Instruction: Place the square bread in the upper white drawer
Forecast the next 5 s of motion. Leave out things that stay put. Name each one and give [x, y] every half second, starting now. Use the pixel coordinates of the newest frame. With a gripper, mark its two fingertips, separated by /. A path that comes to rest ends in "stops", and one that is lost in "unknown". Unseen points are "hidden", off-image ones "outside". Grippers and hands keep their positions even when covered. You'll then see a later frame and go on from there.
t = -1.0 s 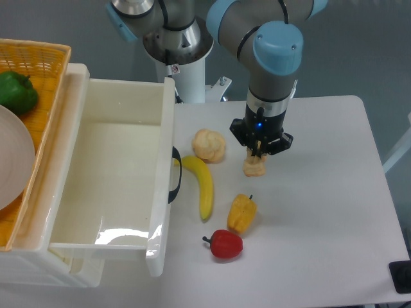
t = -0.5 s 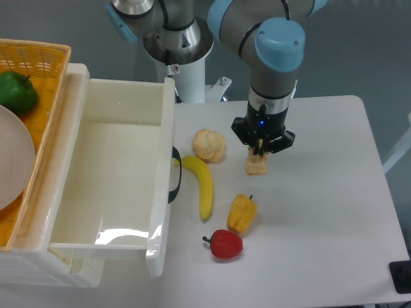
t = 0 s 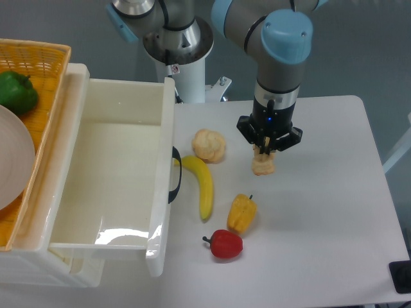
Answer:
tan oblong bread: [263, 160] [270, 156] [262, 147] [245, 142] [206, 145] [155, 152] [139, 156] [129, 158] [125, 158] [124, 158] [119, 161]
gripper: [269, 157]/[263, 155] [277, 153]/[270, 152] [270, 140]/[263, 140] [254, 138]/[246, 139] [213, 143]/[204, 143] [155, 151]/[145, 150] [147, 156]/[128, 154] [137, 159]/[116, 156] [133, 159]/[109, 155] [133, 159]/[107, 154] [128, 161]/[101, 155]

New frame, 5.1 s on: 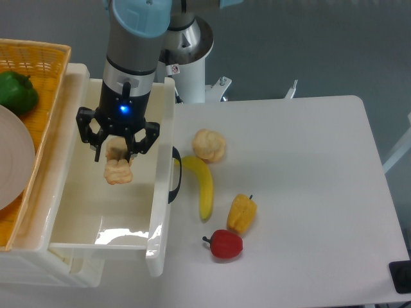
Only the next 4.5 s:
tan oblong bread: [118, 162] [118, 161] [118, 161] [123, 162] [134, 163] [143, 163] [148, 164] [145, 168] [140, 171] [135, 174]
gripper: [128, 163]/[100, 158] [127, 162]/[98, 157] [128, 162]/[96, 155] [133, 162]/[100, 156] [142, 164]/[110, 159] [155, 164]/[123, 159] [162, 163]/[130, 159] [159, 160]/[127, 155] [152, 153]/[119, 148] [232, 148]/[187, 147]

